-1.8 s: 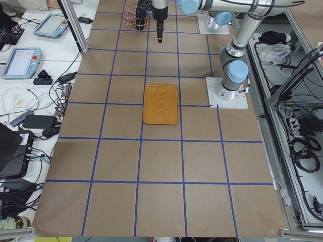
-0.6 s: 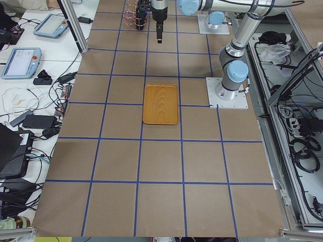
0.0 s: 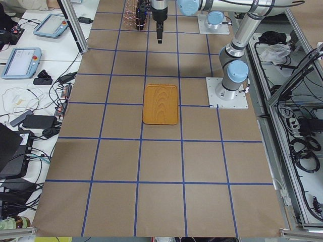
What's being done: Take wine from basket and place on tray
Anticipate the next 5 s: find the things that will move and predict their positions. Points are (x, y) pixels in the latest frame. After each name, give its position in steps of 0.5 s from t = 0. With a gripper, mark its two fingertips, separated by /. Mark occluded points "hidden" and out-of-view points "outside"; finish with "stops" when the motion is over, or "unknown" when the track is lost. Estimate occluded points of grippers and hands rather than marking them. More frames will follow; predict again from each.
dark wine bottle: (142, 12) (142, 12) (142, 12) (142, 11) (142, 8) (147, 12) (154, 20) (161, 29) (159, 43) (159, 45) (159, 46)
robot's right gripper: outside outside outside outside outside outside outside (164, 14)/(165, 11) (161, 32)/(163, 29) (161, 36)/(162, 33) (155, 30)/(159, 25)

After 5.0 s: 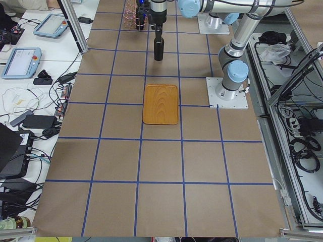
dark wine bottle: (159, 46) (159, 46) (159, 46) (159, 46) (159, 46) (159, 46) (159, 46) (159, 46) (157, 49) (155, 52) (154, 58)
robot's left gripper: (159, 46)/(160, 35) (157, 44)/(158, 33) (158, 31)/(160, 22) (158, 27)/(161, 18) (155, 32)/(158, 24) (155, 38)/(159, 30) (156, 39)/(159, 32) (157, 38)/(159, 34) (157, 38)/(159, 35) (155, 38)/(157, 36) (150, 48)/(152, 44)
robot's right gripper: (155, 30)/(159, 25) outside outside stops

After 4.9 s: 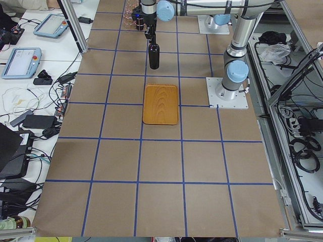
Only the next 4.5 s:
dark wine bottle: (154, 54) (156, 68) (157, 83) (159, 91) (161, 92) stops
robot's left gripper: (151, 44)/(153, 41) (149, 62)/(151, 59) (154, 79)/(155, 75) (155, 83)/(156, 79) (155, 84)/(156, 80) (154, 85)/(157, 75) (152, 74)/(153, 62) (152, 49)/(154, 39) (157, 39)/(159, 29) (159, 39)/(161, 29)

